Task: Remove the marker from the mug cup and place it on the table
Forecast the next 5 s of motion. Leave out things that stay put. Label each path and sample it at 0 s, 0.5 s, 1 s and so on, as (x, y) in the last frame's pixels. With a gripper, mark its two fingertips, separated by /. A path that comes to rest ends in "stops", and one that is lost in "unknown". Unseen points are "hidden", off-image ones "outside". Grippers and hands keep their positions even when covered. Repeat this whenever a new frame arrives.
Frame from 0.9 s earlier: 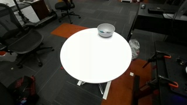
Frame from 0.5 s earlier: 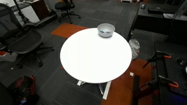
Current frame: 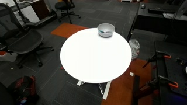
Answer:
gripper: outside outside outside (123, 2)/(121, 9) (124, 6)/(121, 12) (124, 6)/(121, 12) (121, 13)/(120, 20) (116, 17)/(114, 23) (112, 20)/(110, 26) (110, 23)/(108, 29) (108, 26)/(106, 31)

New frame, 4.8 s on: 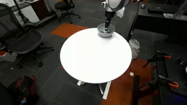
teal-capped marker: (105, 32) (105, 32) (105, 32) (105, 32) (105, 31) (105, 28) (106, 25) (100, 27) (95, 29) (92, 33) (90, 38)
gripper: (109, 25)/(107, 30) (108, 27)/(106, 32) (107, 29)/(105, 34) (106, 32)/(105, 34) (105, 32)/(105, 33) (105, 27)/(104, 29) (106, 24)/(106, 26) (100, 27)/(100, 28) (94, 29)/(94, 30) (91, 33)/(91, 35) (90, 34)/(89, 37)

